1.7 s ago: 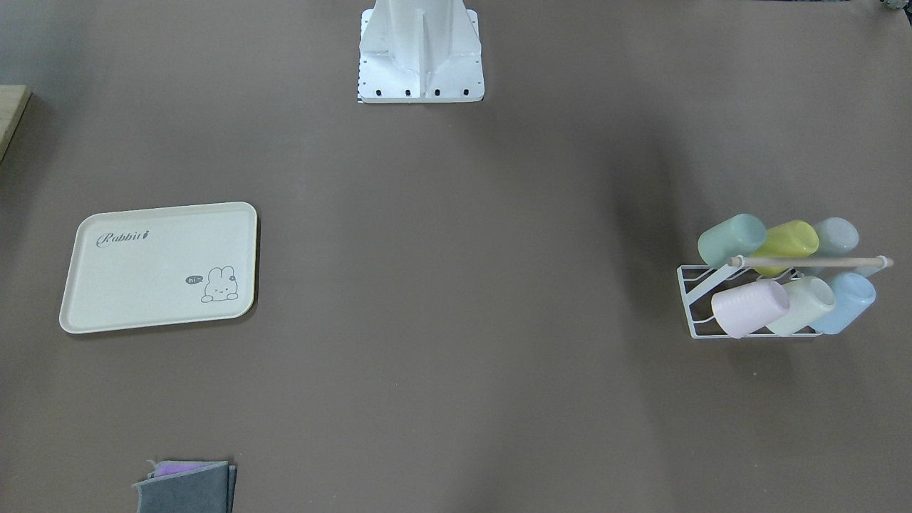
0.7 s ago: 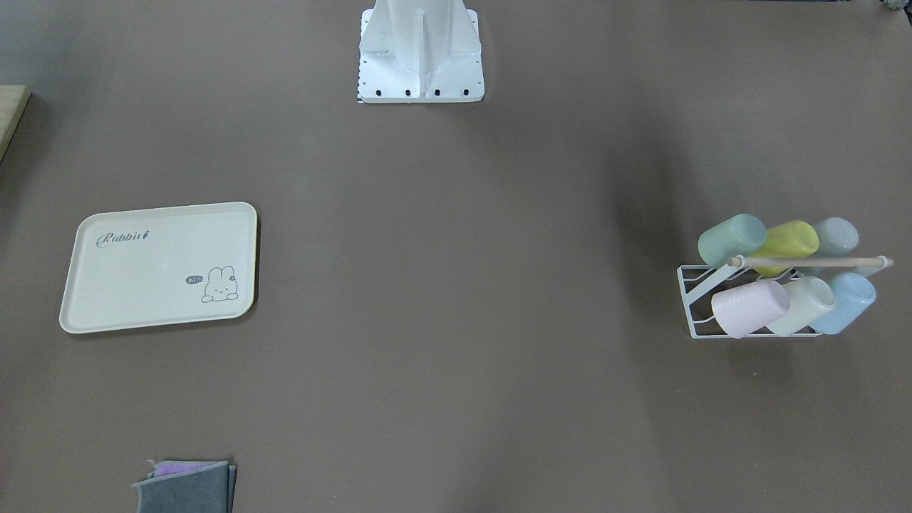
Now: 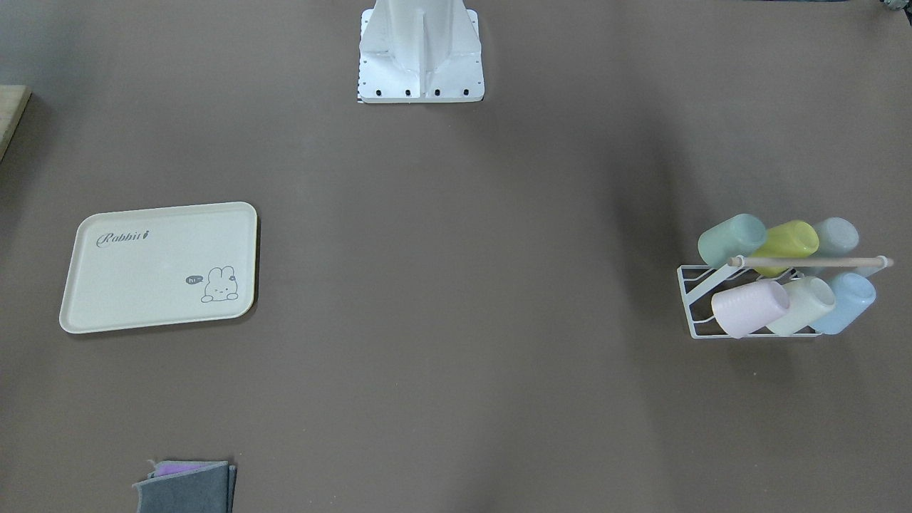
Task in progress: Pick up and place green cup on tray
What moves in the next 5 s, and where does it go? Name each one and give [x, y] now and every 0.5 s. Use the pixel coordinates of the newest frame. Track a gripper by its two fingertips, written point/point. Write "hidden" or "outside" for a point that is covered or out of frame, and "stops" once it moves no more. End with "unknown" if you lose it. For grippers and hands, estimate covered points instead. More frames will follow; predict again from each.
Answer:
robot's left gripper: outside outside outside outside outside outside outside/[867, 153] [859, 159]/[793, 143] [830, 157]/[768, 139] [819, 161]/[759, 142] [791, 144]/[734, 123]
robot's right gripper: outside outside outside outside outside [51, 237]/[1, 243] [72, 271]/[26, 280] [79, 278]/[44, 286] [86, 282]/[54, 289] [83, 286]/[67, 290] [80, 287]/[77, 287]

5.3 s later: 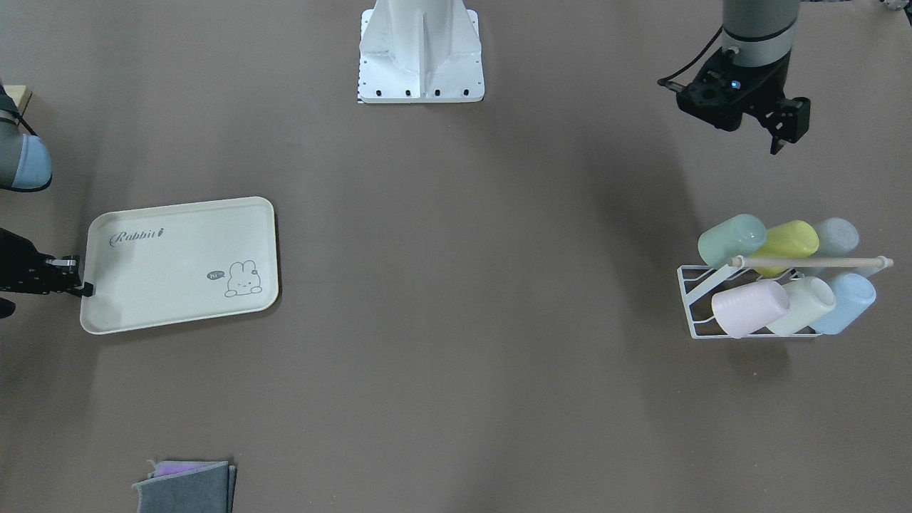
cream rabbit tray: [180, 265] [278, 260] [376, 255] [433, 252] [440, 251] [432, 251] stops
robot's left gripper: [775, 149]/[723, 125] [743, 177]/[713, 153] [729, 179]/[717, 161] [708, 172]/[724, 158] [719, 182]/[747, 166] [711, 200]/[743, 180] [710, 208]/[745, 189] [703, 217]/[741, 200] [708, 227]/[749, 209] [716, 244]/[756, 224] [722, 253]/[760, 232]
robot's right gripper: [92, 288]/[90, 289] [166, 296]/[164, 296] [305, 278]/[302, 279] [354, 269]/[352, 270] [360, 268]/[358, 268] [348, 270]/[346, 270] [343, 276]/[321, 279] [274, 296]/[221, 308] [136, 308]/[74, 334] outside outside

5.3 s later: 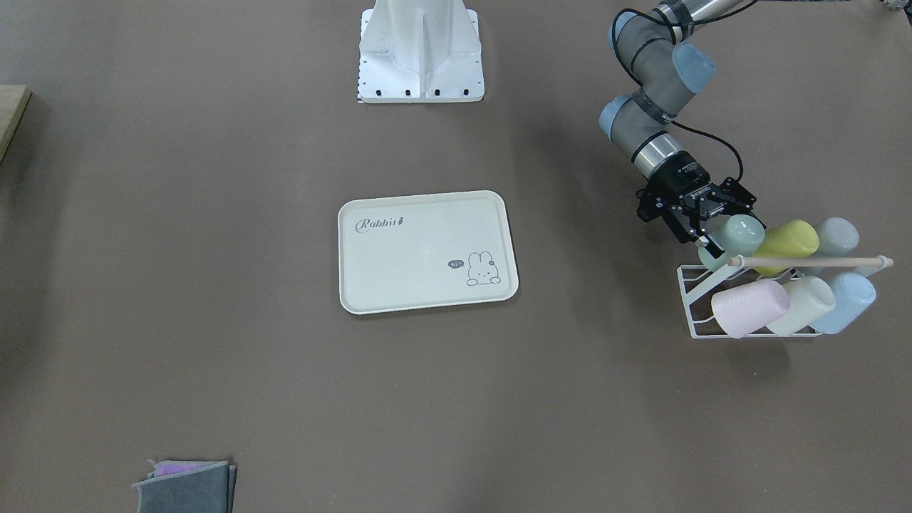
green cup: [732, 239] [732, 239] [733, 239] [734, 239] [735, 239] [737, 238] [739, 237] [743, 233] [752, 223] [763, 209] [767, 194]
robot's left gripper: [725, 255]/[763, 233] [730, 257]/[768, 235] [732, 260]/[770, 237] [734, 262]/[770, 239] [740, 262]/[769, 244] [745, 263]/[773, 245] [744, 260]/[772, 243] [749, 255]/[777, 239] [756, 248]/[783, 231] [770, 233]/[797, 218] [785, 208]/[810, 198]

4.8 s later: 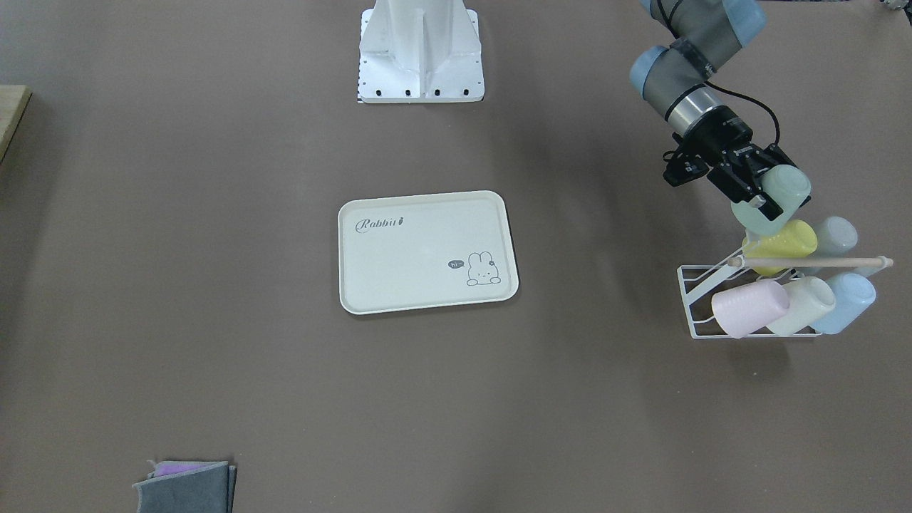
green cup: [771, 200] [758, 183] [745, 166] [706, 165] [657, 167] [588, 161] [518, 155] [473, 166] [443, 186] [416, 205] [416, 215]
robot's left gripper: [781, 217]/[807, 204] [795, 188]/[812, 184] [770, 177]/[769, 180] [726, 179]/[707, 184] [679, 191]/[651, 189] [603, 180]/[572, 175] [525, 184]/[493, 172] [476, 193]/[446, 173] [423, 220]/[396, 195] [422, 237]/[397, 210] [430, 259]/[404, 233]

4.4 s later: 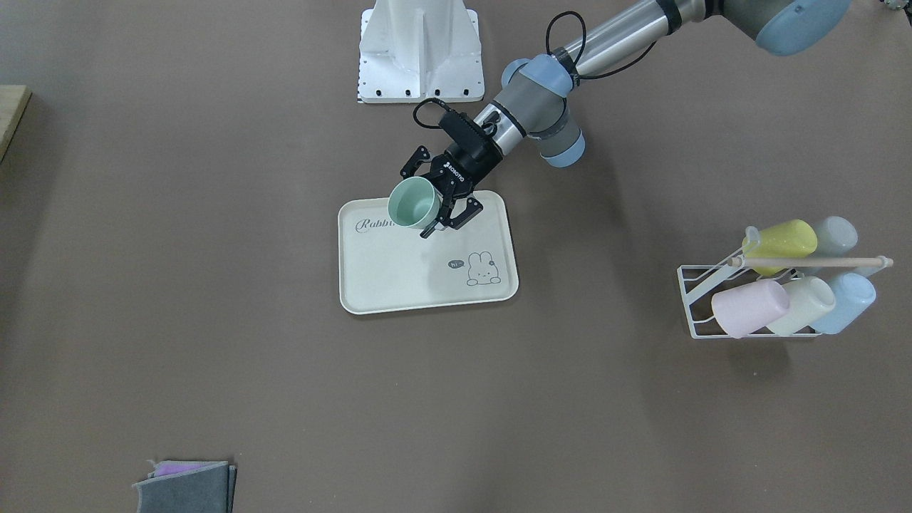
green cup: [416, 204] [416, 214] [416, 223] [415, 228] [411, 220] [412, 221] [418, 223] [427, 226] stops
robot's left gripper: [421, 235]/[395, 208] [430, 257]/[404, 230] [426, 261]/[401, 235] [418, 252]/[394, 226] [415, 248]/[393, 222] [416, 250]/[394, 224] [423, 252]/[394, 219] [427, 252]/[396, 218] [440, 247]/[408, 213] [431, 224]/[397, 187] [446, 183]/[406, 147]

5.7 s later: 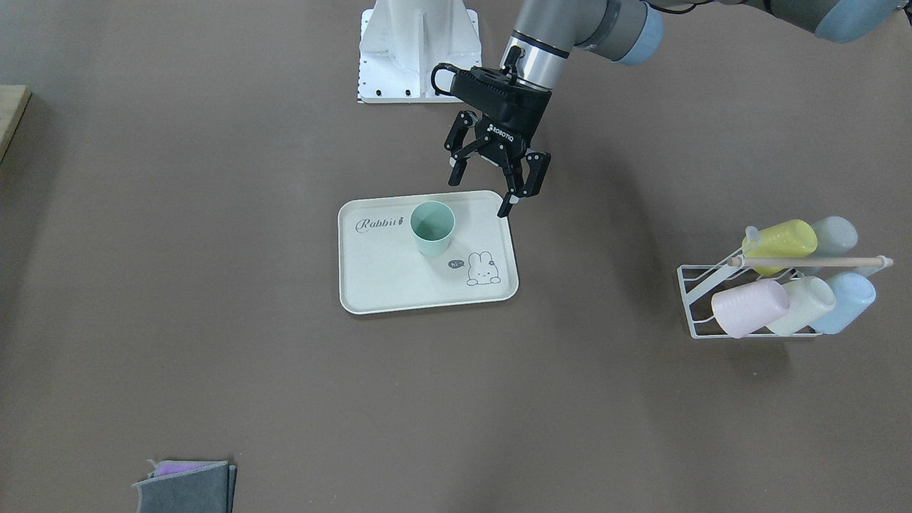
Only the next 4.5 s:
robot's left gripper: [500, 214]/[455, 186] [531, 227]/[483, 198] [680, 255]/[615, 233] [855, 264]/[780, 256] outside outside outside outside stops

